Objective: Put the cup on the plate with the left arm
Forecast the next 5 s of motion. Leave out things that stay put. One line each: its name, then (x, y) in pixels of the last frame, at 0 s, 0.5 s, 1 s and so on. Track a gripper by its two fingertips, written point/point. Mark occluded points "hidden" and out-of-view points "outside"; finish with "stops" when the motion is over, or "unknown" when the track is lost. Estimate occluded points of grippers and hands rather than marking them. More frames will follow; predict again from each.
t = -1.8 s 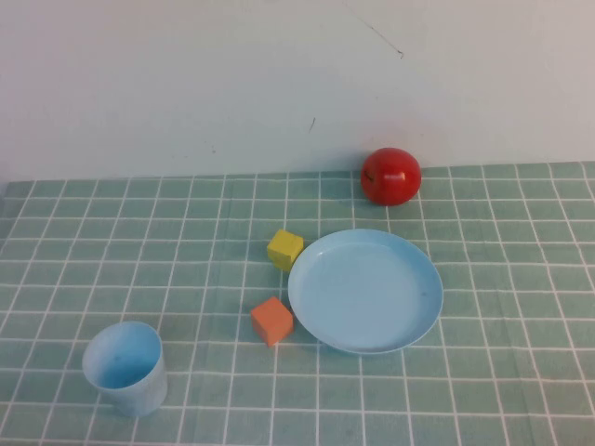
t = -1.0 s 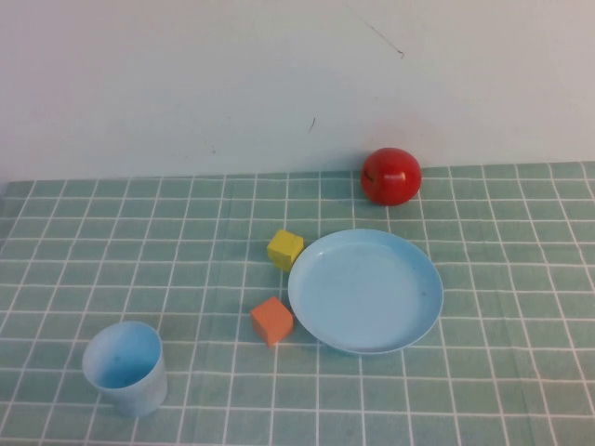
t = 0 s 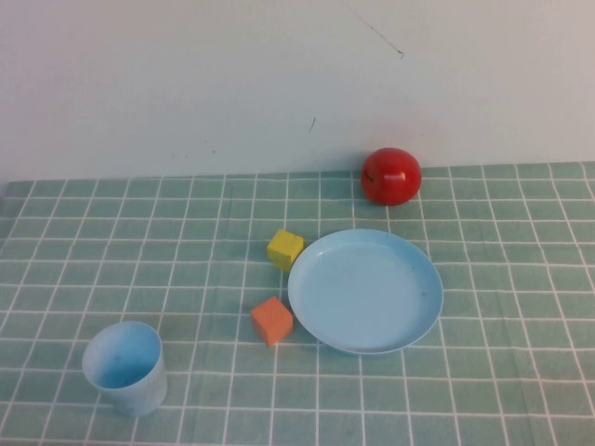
light blue cup: (125, 368) (125, 368) (125, 368) (125, 368) (125, 368) (125, 368) (125, 368) (125, 368) (138, 362) (218, 320) (314, 269)
robot's left gripper: outside outside outside outside outside outside (71, 318)/(85, 318) (71, 335)/(118, 333) (99, 342)/(100, 342) (196, 318)/(197, 318) (304, 232)/(304, 232)

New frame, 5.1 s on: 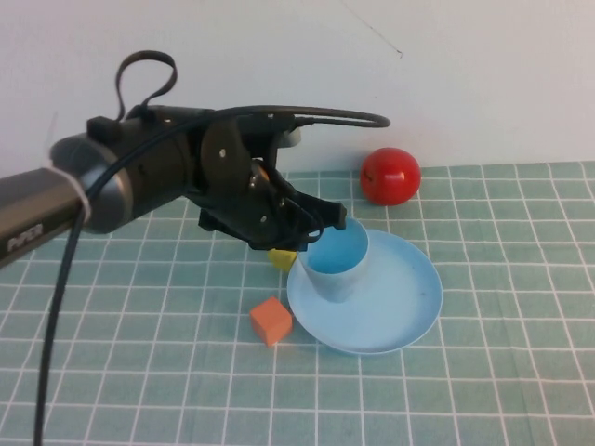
light blue cup: (334, 258) (356, 254) (358, 261) stops
robot's left gripper: (309, 244)/(310, 244) (337, 241)/(338, 241) (306, 230)/(349, 233) (268, 88)/(279, 89) (404, 96)/(405, 97) (443, 260)/(444, 261) (350, 210)/(351, 210) outside outside outside outside

